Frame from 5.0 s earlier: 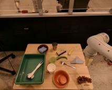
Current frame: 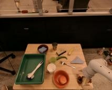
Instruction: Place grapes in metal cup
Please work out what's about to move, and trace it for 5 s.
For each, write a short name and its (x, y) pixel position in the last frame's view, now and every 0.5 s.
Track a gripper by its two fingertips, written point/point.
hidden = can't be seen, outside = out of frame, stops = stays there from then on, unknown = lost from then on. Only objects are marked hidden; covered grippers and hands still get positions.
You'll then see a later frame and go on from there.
bunch of purple grapes: (84, 80) (82, 78) (80, 76) (78, 74) (76, 72) (74, 70) (72, 68) (70, 66) (68, 64) (66, 62) (64, 60)
robot's right gripper: (83, 84)/(79, 71) (82, 85)/(78, 72) (81, 84)/(78, 74) (80, 81)/(79, 77) (80, 78)/(79, 77) (79, 75)/(79, 74) (78, 72)/(78, 71) (75, 68)/(75, 67) (72, 64)/(71, 63) (68, 60)/(68, 59) (65, 57)/(65, 56)

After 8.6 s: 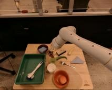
bunch of purple grapes: (51, 54) (53, 51) (54, 49) (54, 46) (54, 44) (53, 42) (53, 42) (53, 41) (54, 41) (54, 42) (54, 42)
robot's right gripper: (51, 50)/(50, 49) (53, 48)/(52, 47) (54, 45)/(54, 44) (55, 43)/(55, 42) (54, 40)/(54, 40) (54, 39)/(53, 38) (53, 37)/(53, 37) (52, 36)/(52, 35) (53, 36)/(53, 35) (54, 37)/(54, 36) (54, 38)/(54, 37)

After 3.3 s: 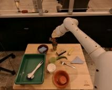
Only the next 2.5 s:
robot's right gripper: (53, 37)/(53, 36) (53, 36)/(52, 35) (54, 37)/(53, 36) (54, 37)/(54, 37) (55, 38)/(54, 37) (54, 39)/(54, 38)

